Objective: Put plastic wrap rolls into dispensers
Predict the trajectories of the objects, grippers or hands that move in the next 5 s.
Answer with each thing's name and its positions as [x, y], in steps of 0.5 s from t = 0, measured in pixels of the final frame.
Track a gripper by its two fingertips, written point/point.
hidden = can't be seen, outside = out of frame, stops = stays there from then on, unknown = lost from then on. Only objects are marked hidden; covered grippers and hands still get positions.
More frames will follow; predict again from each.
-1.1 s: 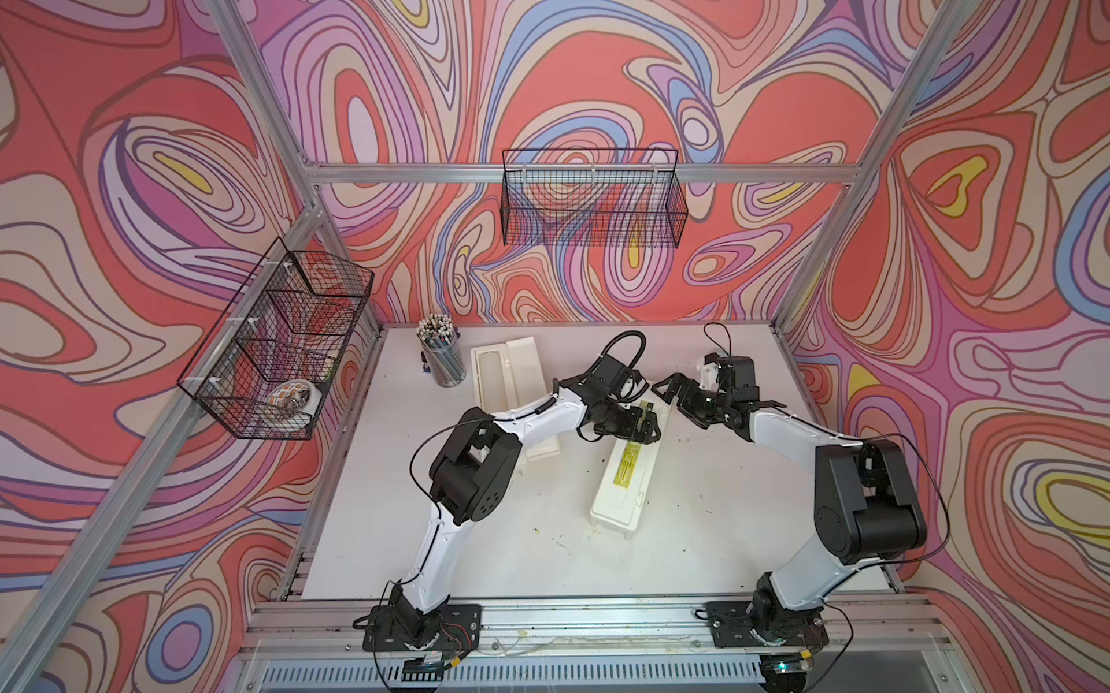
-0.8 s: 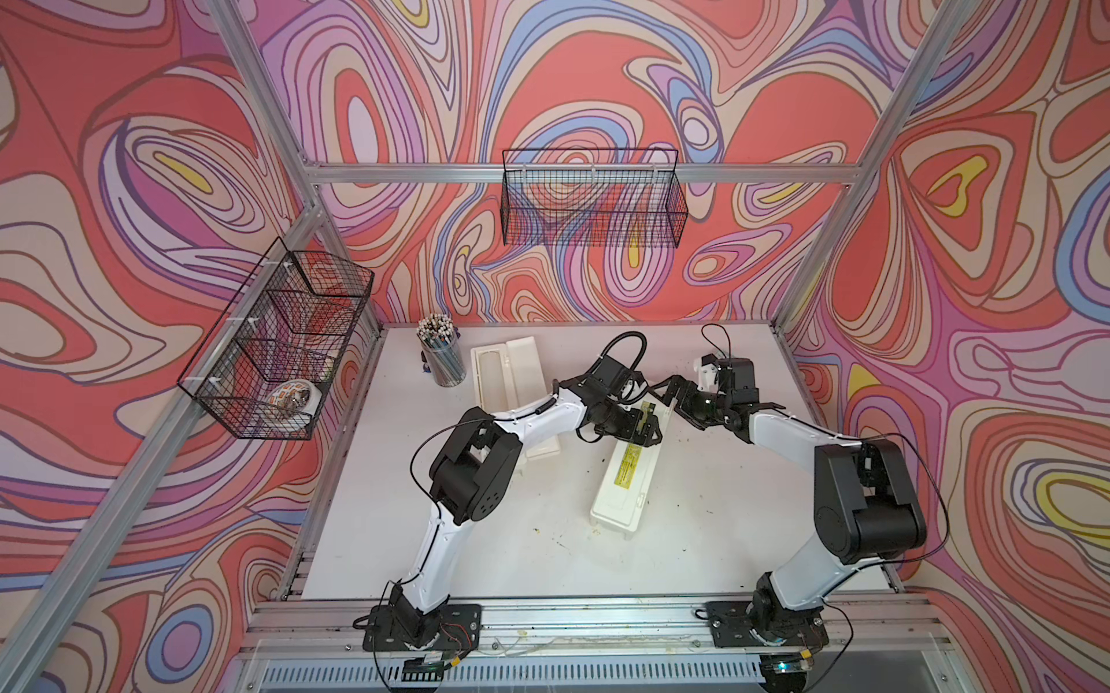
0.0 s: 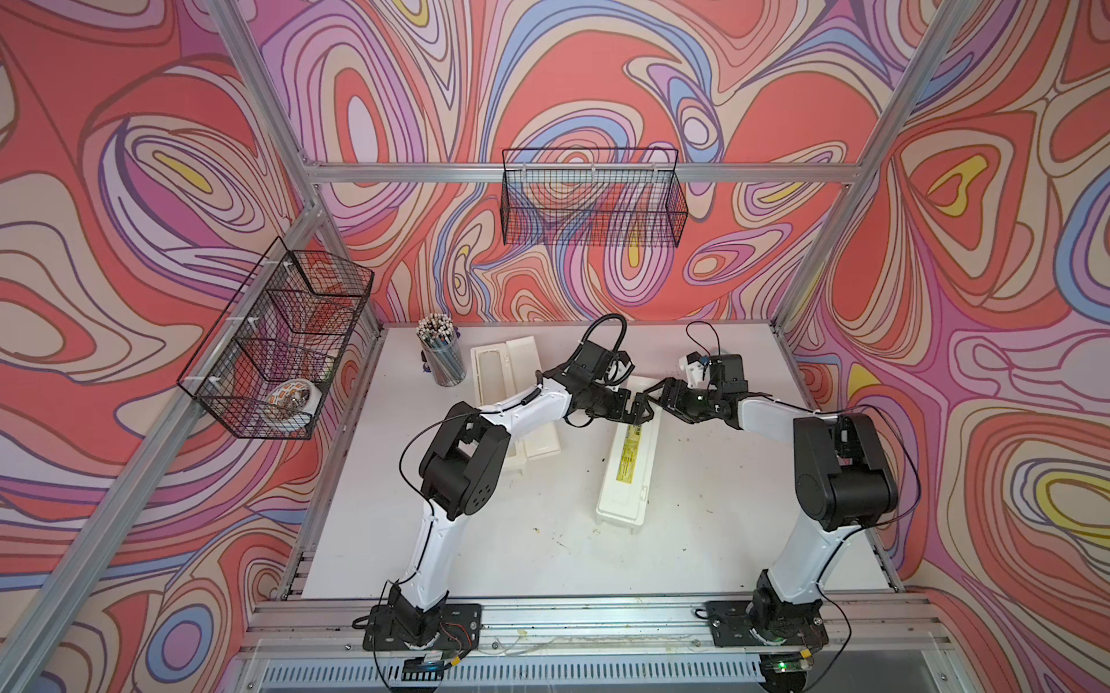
robot's left gripper: [620, 412]/[653, 416] [613, 394]/[642, 393] [609, 403]/[632, 396] [597, 397]/[626, 390] [566, 375]/[597, 372] [563, 388]/[593, 385] [563, 389]/[592, 385] [589, 391]/[595, 390] [596, 409]/[601, 409] [588, 399]/[594, 398] [590, 394]/[596, 394]
robot's right gripper: [644, 395]/[661, 406] [638, 389]/[650, 397] [631, 370]/[640, 377] [653, 355]/[680, 363] [619, 419]/[654, 416] [621, 429]/[652, 425] [620, 428]/[652, 425] [622, 419]/[647, 419] [620, 427]/[655, 427] stops

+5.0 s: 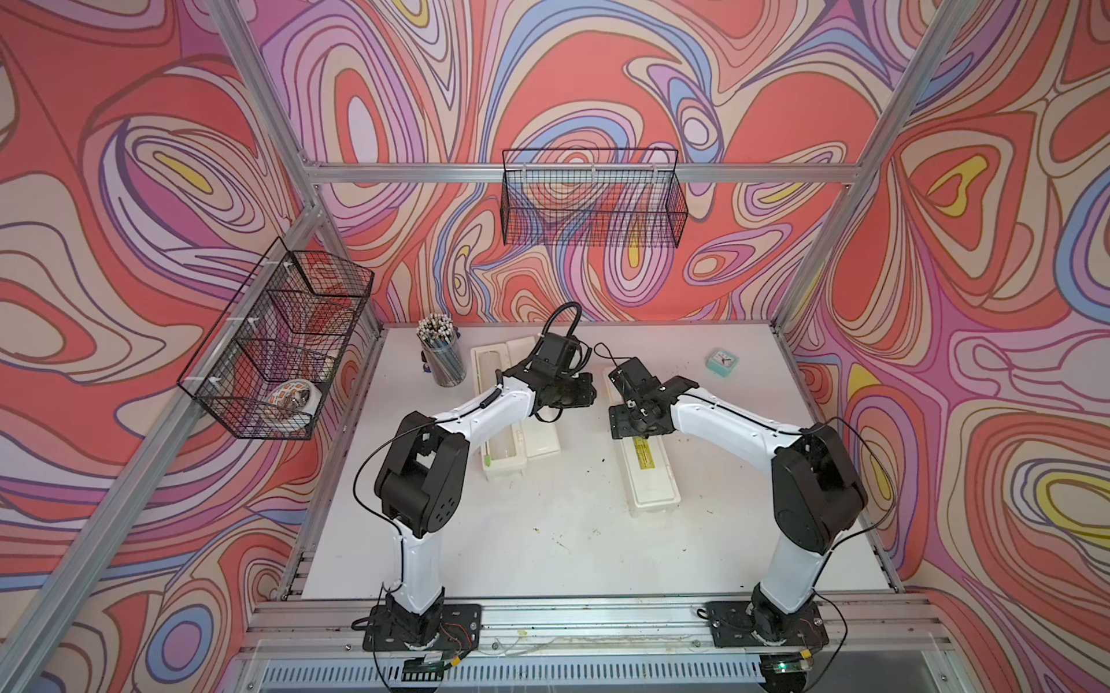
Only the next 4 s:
white plastic wrap dispenser with yellow label: [642, 440] [638, 443] [639, 447] [642, 447] [646, 446] [655, 442] [657, 444] stops
robot's left gripper: [590, 394]/[596, 394] [596, 391]/[602, 391] [598, 404]/[602, 404] [612, 407]/[616, 406] [629, 406]/[632, 405] [656, 410]/[659, 410] [607, 378]/[614, 380] [438, 411]/[481, 409] [428, 403]/[471, 403]
robot's right gripper: [617, 426]/[651, 423] [613, 429]/[645, 426] [616, 430]/[647, 431] [619, 430]/[649, 432] [620, 420]/[659, 423] [671, 389]/[713, 395] [674, 408]/[717, 410] [694, 411]/[737, 412] [696, 406]/[737, 408]

